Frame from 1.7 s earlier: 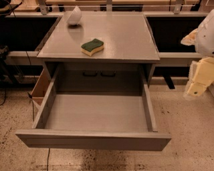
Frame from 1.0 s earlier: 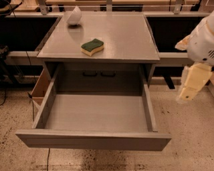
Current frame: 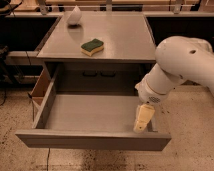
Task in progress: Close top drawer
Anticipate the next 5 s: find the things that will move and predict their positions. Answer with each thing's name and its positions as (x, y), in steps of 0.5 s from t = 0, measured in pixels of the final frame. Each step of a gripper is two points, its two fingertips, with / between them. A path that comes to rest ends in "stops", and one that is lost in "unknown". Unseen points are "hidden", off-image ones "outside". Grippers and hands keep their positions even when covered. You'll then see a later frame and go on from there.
grey top drawer: (96, 105) (96, 105) (96, 105) (96, 105) (97, 102) (97, 95) (97, 93) (97, 93) (97, 93) (97, 92) (98, 87)
robot gripper: (137, 131)/(135, 87) (132, 140)/(130, 96) (126, 149)/(125, 105) (120, 151)/(118, 111) (113, 136)/(110, 111) (108, 126)/(107, 99) (105, 121)/(104, 87) (103, 117)/(102, 81) (103, 118)/(102, 86) (104, 118)/(102, 93) (103, 112)/(102, 101)

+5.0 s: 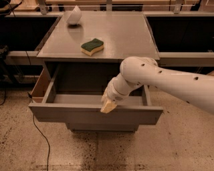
grey top drawer: (98, 87) (98, 83) (98, 82) (98, 83) (98, 83) (98, 83) (98, 83) (98, 82) (98, 81) (98, 79) (98, 77)
robot gripper: (103, 112)/(102, 101) (102, 104)/(101, 97) (104, 106)/(103, 91) (107, 110)/(106, 89) (112, 111)/(112, 101) (116, 110)/(116, 103) (119, 109)/(119, 104) (121, 108)/(121, 105) (121, 107)/(121, 104) (121, 105)/(121, 103) (119, 101)/(120, 99)

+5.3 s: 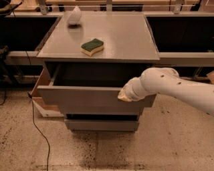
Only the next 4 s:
grey top drawer: (99, 75) (99, 71) (99, 68) (99, 67) stops
robot gripper: (118, 98)/(119, 96) (116, 92)/(116, 90) (113, 87)/(114, 85) (110, 84)/(111, 82) (108, 84)/(109, 82) (106, 85)/(107, 83) (105, 87)/(106, 84) (111, 92)/(112, 90) (126, 99)/(127, 97)

